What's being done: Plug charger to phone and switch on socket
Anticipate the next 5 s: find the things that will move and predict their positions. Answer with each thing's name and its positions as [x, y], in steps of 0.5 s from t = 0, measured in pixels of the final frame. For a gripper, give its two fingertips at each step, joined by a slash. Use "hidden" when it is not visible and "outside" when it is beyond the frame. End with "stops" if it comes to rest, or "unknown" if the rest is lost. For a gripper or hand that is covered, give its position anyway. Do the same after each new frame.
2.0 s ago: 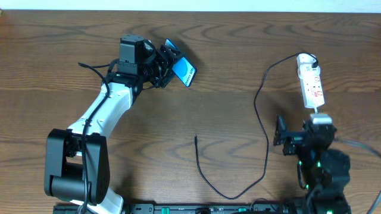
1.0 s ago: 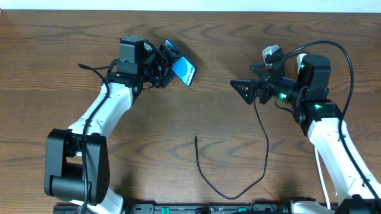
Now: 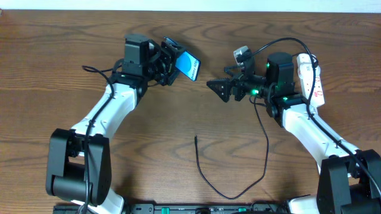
blue-screen Galaxy phone: [183, 59] [190, 58] [198, 60] [206, 61] [212, 64] [214, 67] [219, 66] [229, 61] [232, 61] [230, 62] [227, 58]
robot's left gripper: [179, 67]/[185, 49] [188, 67]/[194, 49] [197, 71]/[204, 53] [206, 73]/[212, 54] [211, 75]/[217, 57] [211, 75]/[217, 57] [210, 77]/[219, 54] [211, 78]/[220, 56] [199, 72]/[206, 49] [189, 69]/[194, 45] [189, 69]/[194, 45]
robot's right gripper: [208, 83]/[224, 70] [202, 78]/[219, 69] [201, 76]/[219, 68] [204, 74]/[218, 69] [207, 73]/[215, 70] [214, 70]/[214, 70] [214, 70]/[214, 70] [229, 64]/[229, 64] [234, 65]/[234, 65] [234, 65]/[234, 65] [230, 56]/[230, 56]

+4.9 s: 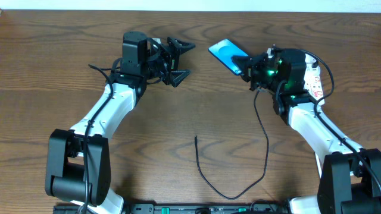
blue-screen Galaxy phone: [230, 58] [214, 58] [203, 63] [198, 66] [197, 66] [195, 66] [194, 66] [194, 64] [194, 64] [194, 64] [191, 62]
robot's left gripper: [189, 69]/[194, 45] [188, 66]/[192, 47] [187, 65]/[192, 46] [188, 63]/[193, 45] [189, 62]/[191, 45] [189, 60]/[190, 47] [190, 56]/[190, 51] [189, 54]/[189, 53] [189, 54]/[189, 53] [189, 54]/[189, 53] [183, 52]/[183, 51]
robot's right gripper: [233, 58]/[233, 58] [218, 59]/[218, 59] [207, 63]/[207, 63] [201, 66]/[201, 66] [197, 68]/[197, 68] [195, 67]/[195, 67] [195, 66]/[195, 67] [194, 65]/[194, 65] [194, 65]/[194, 65] [194, 59]/[192, 73] [194, 56]/[192, 76]

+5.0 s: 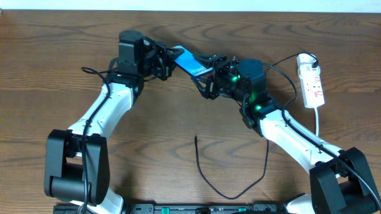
blue-screen Galaxy phone: [191, 62] [174, 60] [164, 66] [157, 71] [150, 71] [141, 68] stops
robot's left gripper: [183, 52]/[183, 51] [166, 47]/[166, 46] [159, 48]/[159, 48] [163, 55]/[163, 55] [149, 54]/[149, 54] [141, 50]/[141, 50] stops
robot's right gripper: [194, 56]/[192, 76] [195, 54]/[193, 76] [197, 52]/[197, 77] [194, 68]/[206, 87] [192, 87]/[211, 96] [196, 100]/[221, 106] [189, 122]/[214, 123] [187, 129]/[214, 132] [189, 137]/[212, 139] [191, 143]/[211, 144] [193, 146]/[207, 146]

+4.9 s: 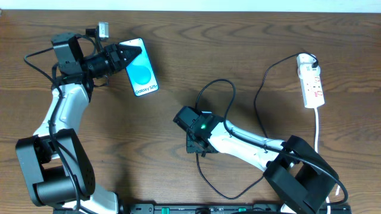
black charger cable: [267, 141] [267, 141] [267, 141] [267, 141] [267, 141] [267, 141] [267, 141] [267, 141] [263, 140] [259, 136] [258, 134]
robot's right gripper: [193, 146]/[207, 146] [193, 146]/[206, 146] [195, 145]/[205, 146] [198, 145]/[203, 145] [196, 143]/[202, 144] [199, 144]/[199, 144] [202, 140]/[202, 140] [207, 127]/[207, 127] [188, 109]/[188, 109] [180, 100]/[180, 100] [173, 101]/[173, 101]

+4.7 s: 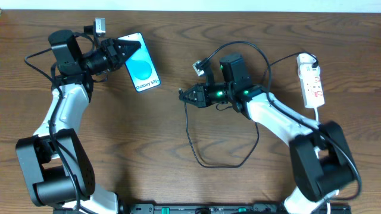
blue-screen Galaxy phone: [139, 62] [139, 60] [138, 58] [138, 51] [144, 46] [145, 45] [146, 46] [146, 47] [146, 47] [148, 47] [149, 48]
black charger cable: [258, 134] [258, 134] [258, 134] [252, 131] [249, 130] [247, 130] [246, 129] stops
robot's left gripper: [139, 44]/[139, 44] [139, 44]/[139, 43] [138, 39]/[138, 39] [136, 31]/[136, 31] [145, 29]/[145, 28] [144, 25]/[144, 25] [146, 26]/[146, 26] [146, 27]/[146, 27] [146, 27]/[146, 27] [146, 28]/[147, 27] [151, 28]/[151, 28]
robot's right gripper: [180, 97]/[180, 97] [173, 104]/[173, 104] [171, 103]/[171, 103] [168, 93]/[168, 93] [166, 90]/[166, 90] [166, 89]/[166, 89] [166, 86]/[166, 86] [161, 90]/[161, 90] stops

